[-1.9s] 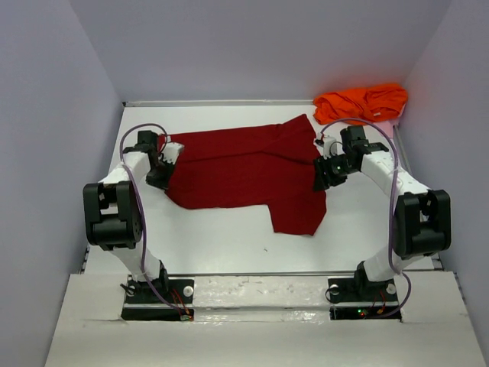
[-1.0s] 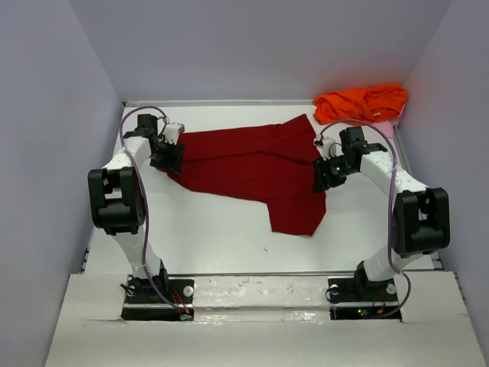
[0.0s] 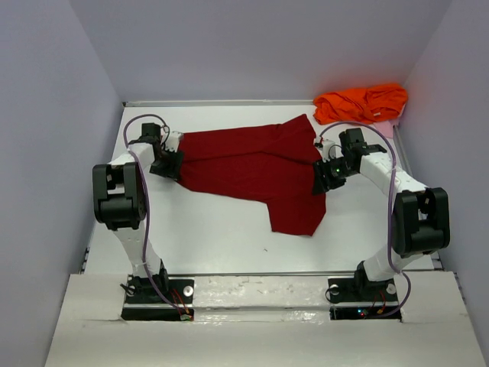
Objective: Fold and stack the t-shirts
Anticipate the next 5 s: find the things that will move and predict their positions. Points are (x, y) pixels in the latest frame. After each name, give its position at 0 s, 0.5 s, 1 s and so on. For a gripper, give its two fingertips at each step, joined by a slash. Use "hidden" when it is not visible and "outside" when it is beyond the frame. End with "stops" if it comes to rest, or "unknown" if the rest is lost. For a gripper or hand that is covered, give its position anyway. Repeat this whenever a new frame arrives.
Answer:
left gripper: (162, 177)/(177, 180) (166, 174)/(174, 177) (169, 172)/(172, 173) (169, 173)/(171, 173) (168, 172)/(170, 173) (165, 168)/(168, 168) stops
right gripper: (313, 194)/(330, 190) (313, 194)/(330, 190) (313, 194)/(330, 190) (313, 194)/(330, 190) (319, 202)/(336, 196) (320, 213)/(335, 205) (314, 221)/(328, 212) (309, 229)/(322, 219) (307, 237)/(319, 226) (311, 236)/(315, 233) (310, 218)/(313, 216)

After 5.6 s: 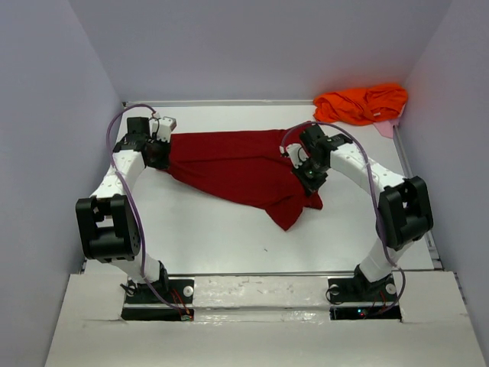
dark red t-shirt: (251, 167) (249, 162) (247, 158) (245, 156) (244, 154) (244, 154) (244, 154) (244, 154) (246, 158) (250, 165) (250, 165)
left gripper: (164, 168)/(167, 168) (160, 166)/(163, 166) (159, 162)/(162, 162) (160, 151)/(163, 151) (161, 142)/(167, 142) (158, 147)/(173, 148) (157, 152)/(174, 153) (159, 161)/(178, 162) (161, 168)/(180, 170) (162, 173)/(181, 176) (163, 173)/(182, 175)
right gripper: (309, 196)/(312, 194) (318, 179)/(321, 177) (315, 160)/(319, 159) (315, 145)/(318, 144) (313, 144)/(318, 142) (308, 149)/(319, 146) (310, 151)/(323, 147) (305, 165)/(319, 160) (305, 180)/(320, 172) (311, 187)/(326, 179) (305, 172)/(320, 166)

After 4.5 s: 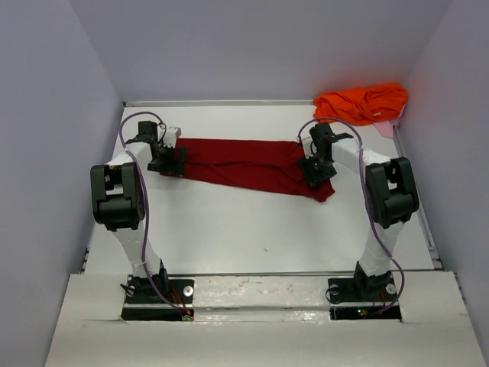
right gripper: (312, 188)/(326, 180) (305, 172)/(320, 166) (307, 164)/(315, 162) (311, 160)/(315, 159) (310, 146)/(315, 145) (303, 145)/(317, 141) (304, 150)/(319, 145) (309, 149)/(321, 145) (315, 148)/(319, 147) (323, 151)/(326, 151) (337, 175)/(340, 174)

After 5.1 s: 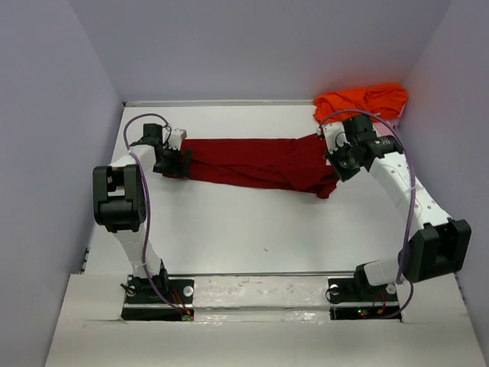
dark red t-shirt: (255, 164) (258, 171) stops
left gripper: (167, 174)/(186, 177) (167, 174)/(186, 177) (167, 174)/(186, 177) (167, 174)/(186, 177) (167, 174)/(186, 177) (165, 172)/(184, 176) (162, 161)/(179, 163) (164, 166)/(180, 168) (164, 171)/(180, 172) (165, 171)/(182, 172) (167, 165)/(182, 165)
right gripper: (341, 181)/(344, 180) (330, 210)/(333, 209) (325, 204)/(328, 204) (329, 187)/(332, 186) (339, 170)/(342, 169) (331, 174)/(342, 169) (317, 169)/(332, 164) (310, 177)/(326, 171) stops

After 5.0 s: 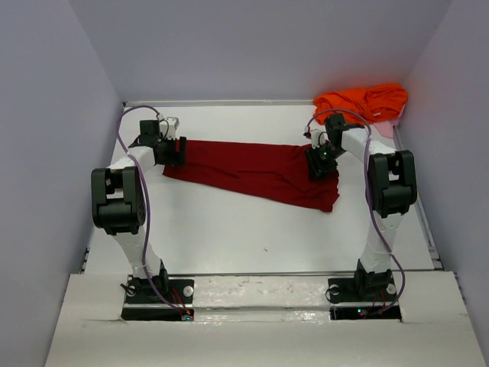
left gripper: (167, 164)/(183, 164) (168, 170)/(180, 170) (170, 169)/(173, 169) (170, 169)/(173, 169) (165, 171)/(172, 171) (167, 173)/(178, 174) (177, 165)/(188, 166) (183, 162)/(194, 163) (185, 161)/(190, 162) (184, 159)/(187, 159) (181, 160)/(184, 160)

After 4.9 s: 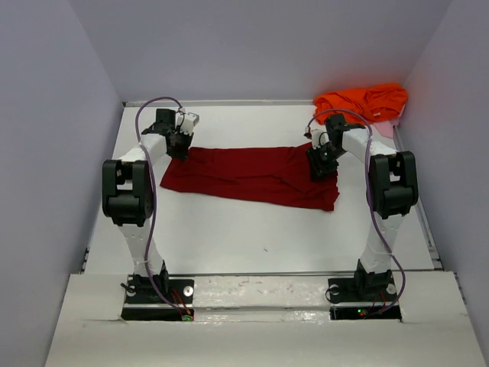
dark red t-shirt: (254, 175) (253, 174) (244, 173) stops
left gripper: (182, 160)/(185, 160) (180, 159)/(183, 159) (173, 156)/(176, 156) (175, 157)/(184, 158) (177, 159)/(188, 160) (179, 159)/(185, 159) (178, 158)/(183, 159) (176, 161)/(184, 161) (179, 159)/(183, 160) (175, 157)/(178, 157) (169, 166)/(172, 166)

